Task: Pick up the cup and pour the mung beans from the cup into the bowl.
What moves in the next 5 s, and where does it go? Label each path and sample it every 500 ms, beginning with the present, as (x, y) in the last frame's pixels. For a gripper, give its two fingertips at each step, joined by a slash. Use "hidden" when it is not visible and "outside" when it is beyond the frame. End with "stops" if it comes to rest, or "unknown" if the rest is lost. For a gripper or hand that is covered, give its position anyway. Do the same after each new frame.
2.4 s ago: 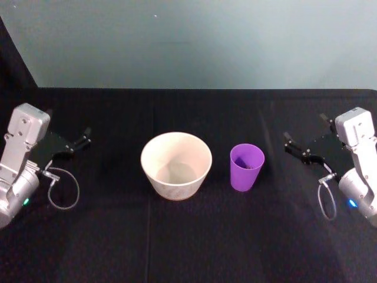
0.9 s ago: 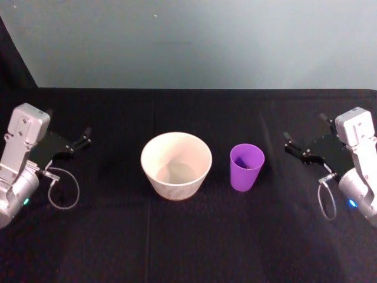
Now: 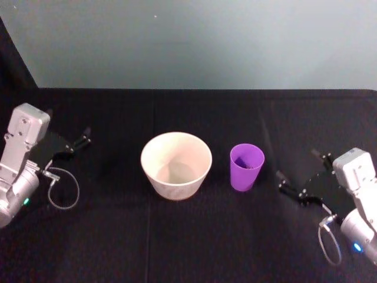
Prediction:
purple cup: (246, 167) (246, 167) (246, 167) (245, 167) (245, 164) (248, 156) (251, 145) (253, 138) stops
robot's right gripper: (280, 176)/(313, 154) (255, 191)/(286, 168) (234, 180)/(265, 160) (223, 171)/(254, 154) (225, 166)/(252, 153) (229, 154)/(252, 142) (234, 140)/(259, 127) stops

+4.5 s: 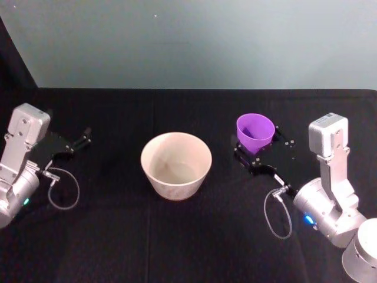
purple cup: (253, 138) (253, 138) (253, 138) (253, 138) (253, 138) (253, 138) (253, 137) (252, 136) (249, 133) (238, 127) (223, 129)
mung beans: hidden hidden hidden hidden hidden hidden hidden hidden hidden (241, 136) (230, 137)
robot's right gripper: (233, 140)/(258, 127) (233, 140)/(258, 127) (233, 140)/(258, 127) (233, 140)/(258, 127) (233, 140)/(258, 127) (233, 140)/(258, 127) (233, 140)/(258, 127) (233, 140)/(258, 127) (230, 137)/(255, 121) (221, 135)/(244, 114) (209, 139)/(227, 113)

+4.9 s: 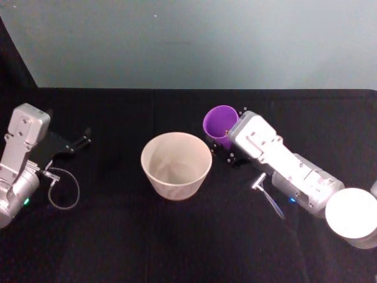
purple cup: (225, 128) (216, 131) (208, 134) (205, 135) (202, 135) (200, 135) (198, 135) stops
mung beans: (230, 137) hidden hidden hidden hidden hidden (187, 146) (186, 148) (186, 150) stops
robot's right gripper: (211, 139)/(230, 114) (204, 142)/(218, 115) (198, 145)/(205, 117) (196, 146)/(199, 118) (194, 144)/(192, 117) (194, 145)/(190, 119) (193, 144)/(186, 119) (193, 143)/(185, 119) stops

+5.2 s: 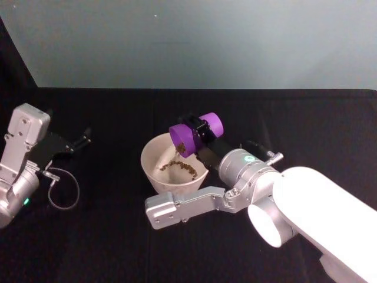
purple cup: (195, 134) (195, 134) (194, 134) (194, 134) (194, 133) (194, 132) (195, 128) (196, 123) (198, 118) (209, 114) (227, 110)
mung beans: (183, 152) (180, 157) (178, 165) (177, 168) (176, 170) stops
robot's right gripper: (192, 143)/(183, 119) (192, 143)/(182, 119) (191, 143)/(181, 120) (191, 143)/(180, 121) (193, 142)/(181, 121) (194, 139)/(179, 120) (195, 136)/(178, 119) (195, 135)/(174, 121) (193, 126)/(181, 106) (198, 117)/(205, 90) (210, 117)/(231, 92)

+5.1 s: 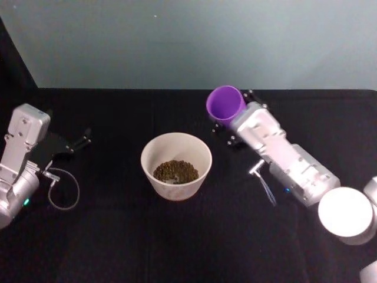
purple cup: (230, 109) (244, 117) (246, 137) (244, 147) (244, 152) (244, 153) (241, 158) stops
robot's right gripper: (214, 118)/(235, 94) (225, 121)/(250, 105) (227, 139)/(250, 126) (225, 147)/(247, 136) (226, 152)/(248, 141) (226, 153)/(247, 142) (223, 155)/(248, 142) (222, 153)/(252, 138) (234, 128)/(266, 112) (273, 132)/(307, 120) (275, 146)/(307, 136)

